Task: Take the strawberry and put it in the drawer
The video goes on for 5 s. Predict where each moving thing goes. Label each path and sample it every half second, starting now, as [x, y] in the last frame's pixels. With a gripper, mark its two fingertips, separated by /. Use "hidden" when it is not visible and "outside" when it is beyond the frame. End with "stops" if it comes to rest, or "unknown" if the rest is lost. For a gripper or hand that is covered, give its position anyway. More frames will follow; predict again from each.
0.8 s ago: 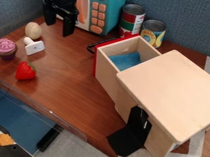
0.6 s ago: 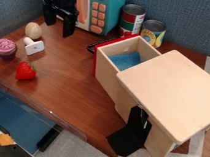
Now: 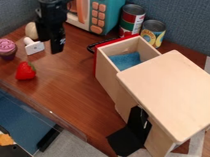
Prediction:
red strawberry: [26, 71] [26, 71] [26, 71] [26, 71] [26, 71] [26, 70] [29, 71] [48, 51] [82, 42] [110, 44] [127, 53]
black robot gripper: [44, 40]/[57, 52] [29, 49]/[40, 62] [22, 53]/[33, 65] [15, 57]/[25, 69] [17, 62]/[26, 74] [21, 67]/[29, 78] [23, 68]/[32, 78] [41, 48]/[54, 61] [73, 38]/[90, 52] [100, 39]/[118, 54] [117, 48]/[135, 62]

